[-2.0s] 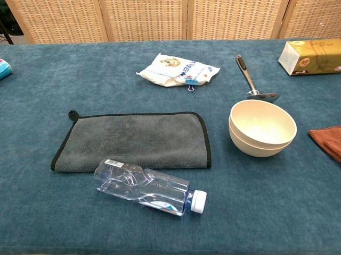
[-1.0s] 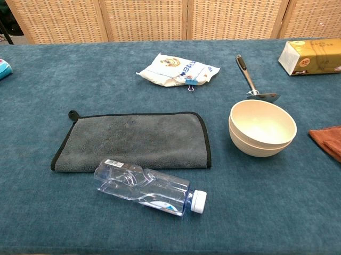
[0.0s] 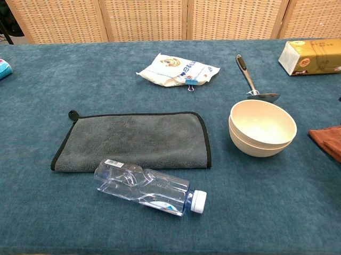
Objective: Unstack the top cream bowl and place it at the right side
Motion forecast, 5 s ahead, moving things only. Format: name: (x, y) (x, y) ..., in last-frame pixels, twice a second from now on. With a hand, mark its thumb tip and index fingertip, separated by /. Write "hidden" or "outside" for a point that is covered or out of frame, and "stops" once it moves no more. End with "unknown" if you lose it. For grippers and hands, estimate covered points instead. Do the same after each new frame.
black and white robot hand: outside (327, 147)/(305, 116) (311, 139)/(294, 109) (315, 143)/(299, 112) (299, 158)/(284, 127) (280, 165)/(268, 138) (272, 154)/(263, 134) (273, 150)/(268, 139) (274, 149)/(274, 140) (276, 147)/(277, 141) (277, 147)/(279, 141)

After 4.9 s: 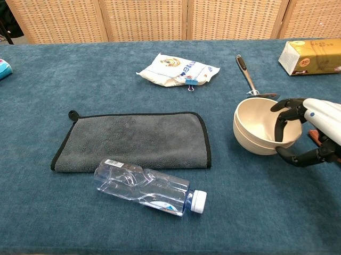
cream bowl: (269, 123) (267, 121) (271, 101) (284, 77) (318, 50) hidden hidden hidden hidden hidden hidden
black and white robot hand: (277, 148)/(279, 142) (277, 143)/(278, 137) (280, 123)/(282, 115) (292, 97)/(294, 88) (329, 68)/(330, 59) outside outside outside outside outside outside

